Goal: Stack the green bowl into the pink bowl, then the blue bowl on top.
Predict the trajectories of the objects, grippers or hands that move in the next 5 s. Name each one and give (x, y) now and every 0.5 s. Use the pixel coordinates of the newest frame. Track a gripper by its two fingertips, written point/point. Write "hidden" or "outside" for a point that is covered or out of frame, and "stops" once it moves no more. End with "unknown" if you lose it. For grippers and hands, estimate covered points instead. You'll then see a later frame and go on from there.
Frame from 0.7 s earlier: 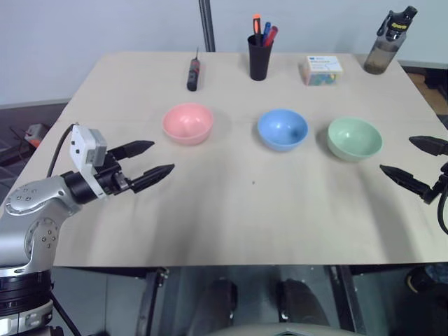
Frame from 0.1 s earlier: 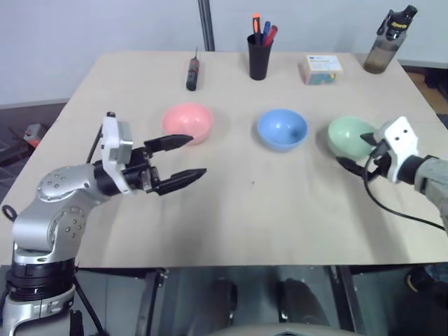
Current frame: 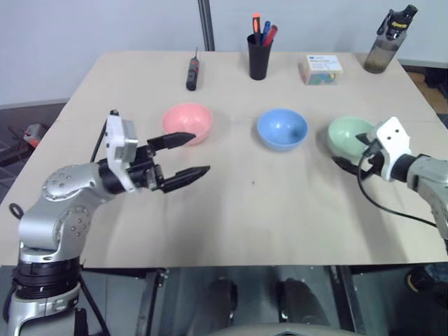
pink bowl: (188, 124) (188, 124) (203, 136) (230, 155) (250, 171) (246, 173) stops
green bowl: (354, 139) (354, 139) (354, 139) (354, 139) (354, 139) (354, 139) (334, 128) (300, 138) (261, 162) (243, 171) (243, 171)
blue bowl: (282, 129) (282, 129) (282, 129) (282, 129) (282, 129) (282, 129) (282, 129) (281, 129) (279, 129) (282, 125) (277, 116)
left gripper: (197, 135)/(211, 167) (197, 132)/(210, 159) (211, 144)/(221, 168) (236, 165)/(239, 189) (248, 177)/(249, 201) (211, 148)/(225, 179) (206, 141)/(219, 175) (203, 136)/(218, 170) (200, 135)/(217, 166) (197, 136)/(214, 167) (191, 136)/(211, 165)
right gripper: (355, 136)/(332, 158) (323, 133)/(303, 163) (315, 135)/(296, 168) (323, 142)/(303, 173) (331, 146)/(311, 173) (343, 142)/(324, 158) (320, 143)/(309, 151) (305, 137)/(295, 151) (296, 131)/(287, 154) (289, 134)/(283, 152) (274, 138)/(267, 146)

